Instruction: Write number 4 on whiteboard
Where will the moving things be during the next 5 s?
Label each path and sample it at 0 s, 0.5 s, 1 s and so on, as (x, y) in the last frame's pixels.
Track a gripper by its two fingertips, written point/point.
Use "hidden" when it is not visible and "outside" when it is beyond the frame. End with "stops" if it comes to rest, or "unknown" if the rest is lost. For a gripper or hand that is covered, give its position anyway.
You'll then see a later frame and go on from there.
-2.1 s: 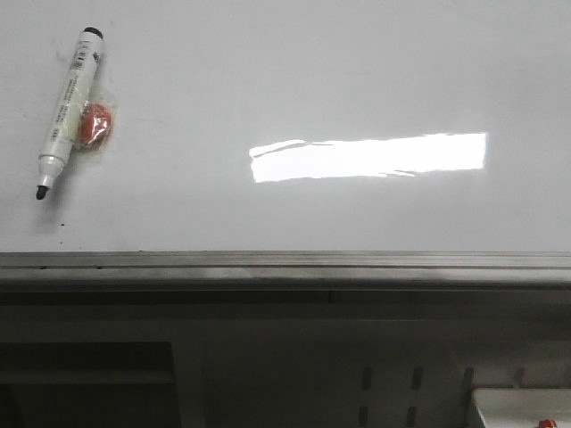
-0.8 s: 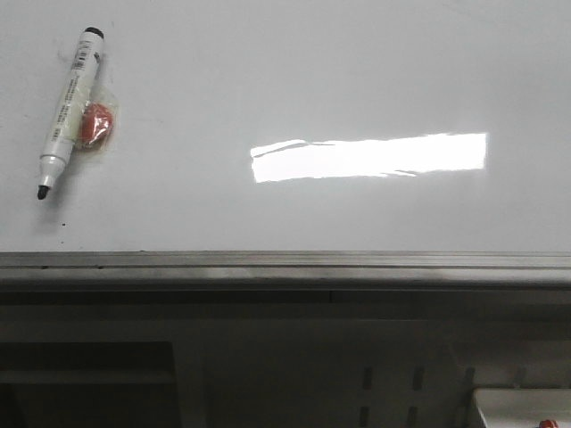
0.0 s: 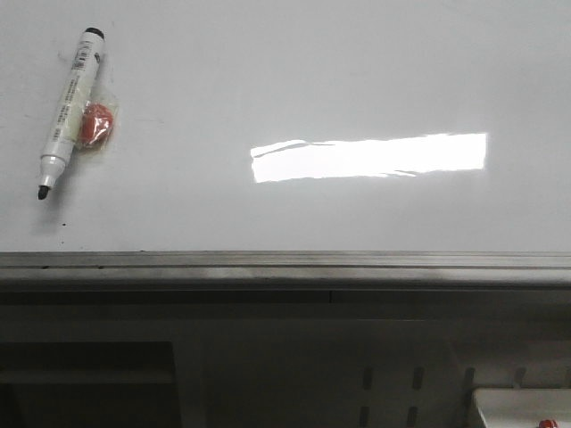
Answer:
white marker with taped red magnet: (70, 112) (70, 112) (70, 112) (70, 112) (70, 112) (70, 112) (70, 112) (70, 112) (97, 99) (163, 65) (205, 44)
left gripper: outside outside outside outside outside outside (51, 102)/(13, 116) (104, 138)/(45, 133) (123, 146)/(80, 122) (147, 138)/(118, 103) (184, 123)/(159, 78)
right gripper: outside outside outside outside outside outside outside outside outside (443, 34)/(458, 71) (303, 7)/(369, 28)

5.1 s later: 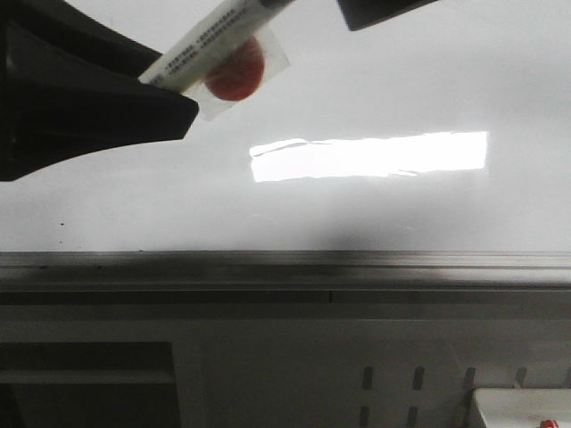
white marker with taped red magnet: (211, 41) (213, 38) (207, 40) (204, 24) (214, 25) (224, 75) (311, 48) (282, 23) (246, 124) (148, 113) (132, 105)
left gripper: (192, 119)/(168, 73) (194, 120)/(169, 71) (162, 118)/(129, 67) (115, 109)/(70, 59) outside outside outside outside (1, 152)/(2, 27) (155, 197)/(119, 131) (153, 187)/(104, 143)
right gripper: (269, 0)/(348, 18) (243, 6)/(301, 20) (231, 4)/(269, 11) (227, 0)/(262, 2) outside (230, 43)/(263, 49) (326, 11)/(356, 17) (294, 0)/(321, 0) (253, 88)/(289, 92) (147, 75)/(196, 79) (134, 64)/(200, 70)

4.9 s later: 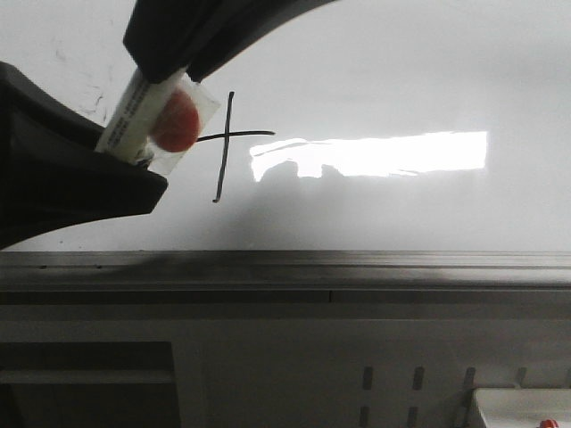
white marker with taped red magnet: (145, 108) (85, 93) (32, 95) (32, 98) (36, 109) (42, 125) stops
left gripper: (161, 194)/(112, 144) (125, 160)/(76, 135) (77, 159)/(36, 77) (76, 162)/(37, 71) (80, 146)/(31, 60) (86, 123)/(23, 43) outside outside outside outside outside
right gripper: (144, 67)/(194, 73) (98, 54)/(227, 57) (128, 38)/(227, 42) (130, 39)/(228, 42) (132, 39)/(227, 42) (135, 38)/(226, 41) outside outside outside outside outside

